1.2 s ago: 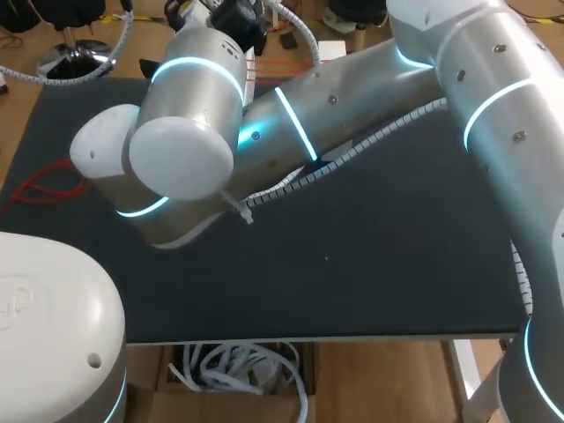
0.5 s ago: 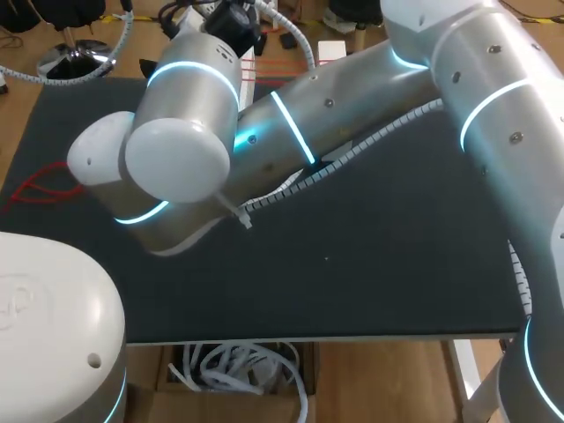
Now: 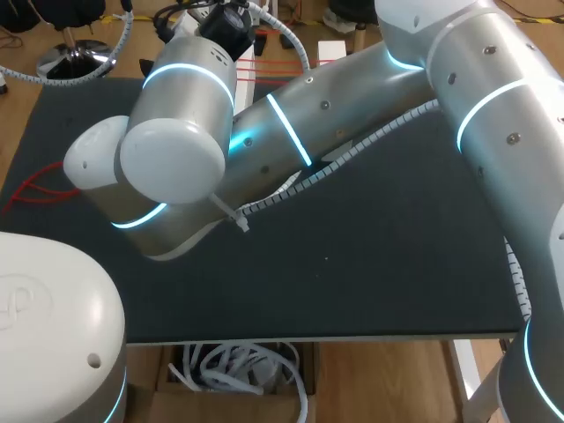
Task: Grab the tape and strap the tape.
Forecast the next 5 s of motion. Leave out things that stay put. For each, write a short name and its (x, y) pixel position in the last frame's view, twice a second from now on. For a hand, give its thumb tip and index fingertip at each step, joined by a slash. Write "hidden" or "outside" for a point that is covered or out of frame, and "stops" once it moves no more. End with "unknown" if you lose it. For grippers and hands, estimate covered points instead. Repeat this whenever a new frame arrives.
red coiled cable: (271, 71) (270, 71) (270, 71) (270, 71) (271, 71) hidden hidden hidden hidden (160, 104) (139, 124)
white handheld controller: hidden hidden hidden hidden hidden hidden hidden hidden hidden (461, 404) (417, 407)
human hand: outside outside outside outside outside outside outside outside outside (475, 384)/(470, 395) (427, 392)/(427, 401)
robot's left gripper: (205, 4) (204, 4) (204, 4) (205, 4) (205, 4) (205, 4) (205, 4) (198, 12) (154, 75) (116, 105) (96, 132)

